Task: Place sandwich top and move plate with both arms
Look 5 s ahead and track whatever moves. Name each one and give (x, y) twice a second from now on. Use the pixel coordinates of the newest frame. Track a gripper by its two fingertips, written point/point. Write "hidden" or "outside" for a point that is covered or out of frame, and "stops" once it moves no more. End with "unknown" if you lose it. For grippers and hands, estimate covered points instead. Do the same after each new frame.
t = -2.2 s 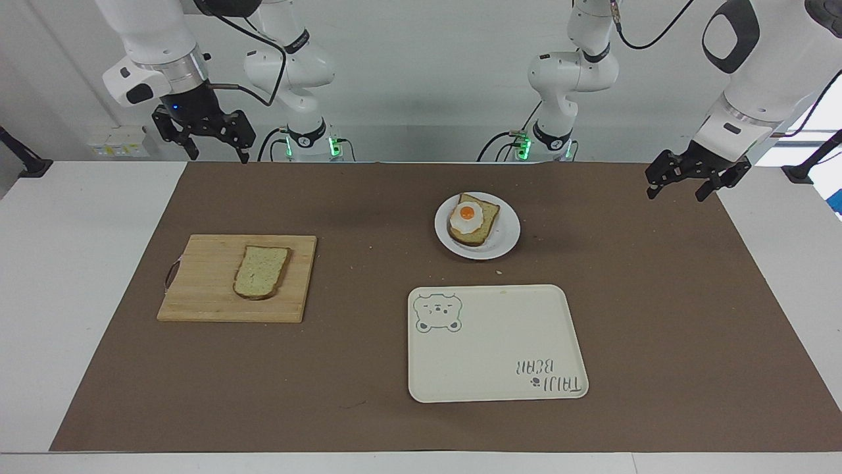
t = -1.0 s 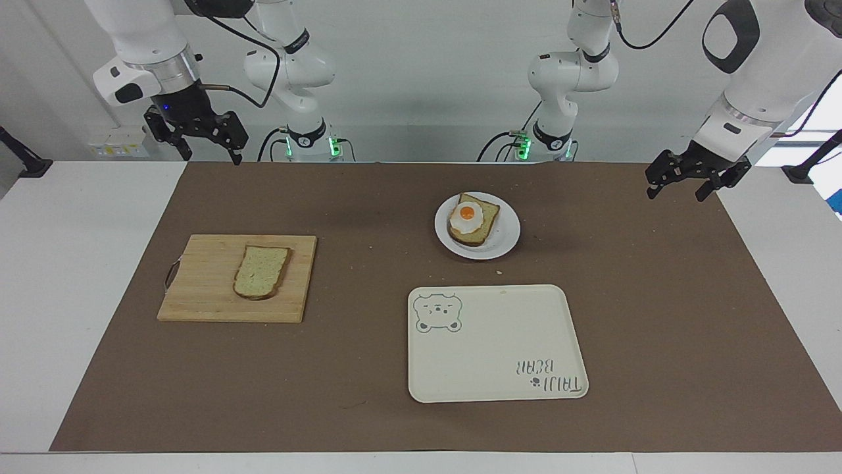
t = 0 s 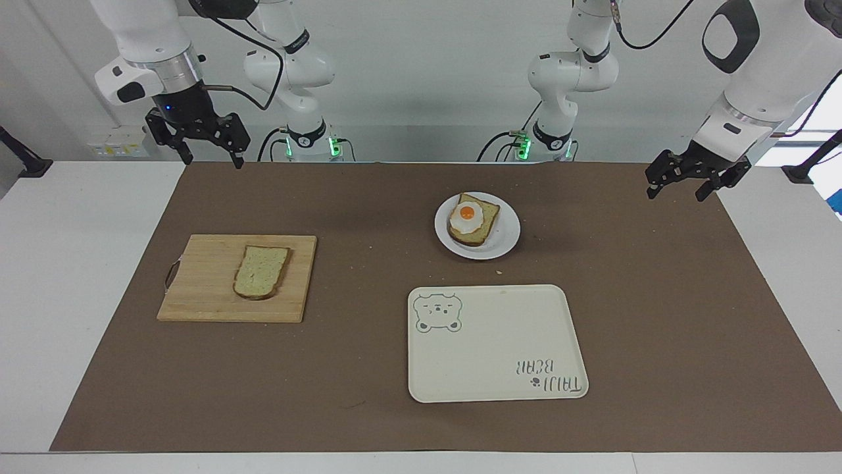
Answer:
plain bread slice: (262, 271) (262, 271) (262, 271) (262, 271) (262, 271) (262, 271) (262, 271) (262, 271) (266, 269) (306, 250) (399, 237)
robot's right gripper: (191, 161)/(238, 165) (190, 161)/(237, 165) (192, 176)/(239, 179) (207, 238)/(248, 236) (219, 262)/(255, 259) (226, 270)/(259, 265) (237, 271)/(256, 268) (241, 271)/(250, 270) (240, 268)/(243, 267) (285, 244)/(288, 243) (380, 231)/(383, 230)

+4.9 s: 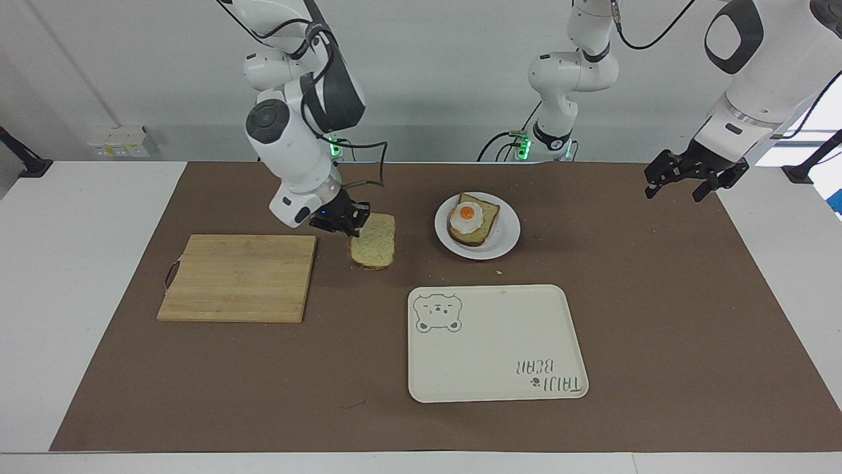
plain bread slice: (372, 241) (456, 228) (480, 226) (481, 224) (479, 224) (479, 224) (479, 223) (481, 219) (479, 219) (496, 231) (505, 259)
white round plate: (478, 225) (478, 225) (478, 225) (478, 225) (478, 225) (478, 225) (478, 225) (477, 222) (477, 223) (494, 235) (504, 261)
bread slice with egg topping: (474, 220) (474, 220) (474, 220) (474, 220) (474, 220) (474, 220) (474, 220) (475, 219) (473, 219) (490, 229) (498, 255)
fried egg: (466, 217) (466, 217) hidden hidden (466, 217) (466, 217) (466, 217) (467, 216) (466, 217) (484, 227) (491, 252)
robot's left gripper: (651, 195)/(694, 198) (641, 198)/(683, 202) (641, 197)/(683, 201) (631, 198)/(671, 204) (596, 213)/(628, 226) (543, 225)/(568, 241) (514, 222)/(534, 237) (502, 222)/(507, 225) (503, 222)/(505, 224) (525, 230)/(526, 231) (535, 252)/(537, 254)
robot's right gripper: (351, 235)/(355, 235) (439, 222)/(443, 221) (465, 224)/(467, 223) (457, 223)/(468, 221) (384, 241)/(420, 239) (303, 223)/(343, 226) (229, 183)/(271, 190) (165, 149)/(211, 159) (179, 148)/(225, 155) (192, 153)/(241, 157) (196, 156)/(242, 158)

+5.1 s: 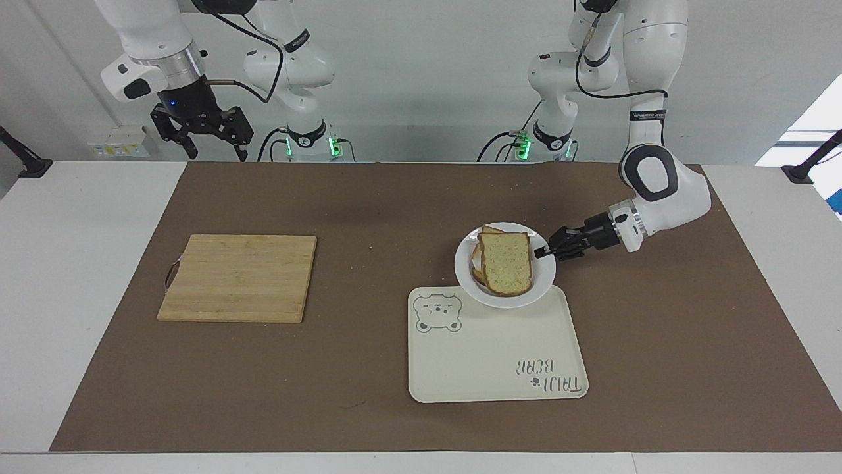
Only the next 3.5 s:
plain bread slice: (507, 263) (500, 304) (492, 327) stops
white round plate: (505, 265) (499, 306) (492, 328) stops
bread slice with egg topping: (499, 258) (493, 299) (485, 321) stops
fried egg: (492, 255) (485, 297) (477, 318) stops
robot's left gripper: (537, 256)/(538, 258) (531, 293)/(533, 294) (524, 313)/(528, 314) (545, 303)/(567, 307) (583, 282)/(620, 283) (630, 224)/(673, 224) (638, 189)/(684, 191) (640, 188)/(686, 191)

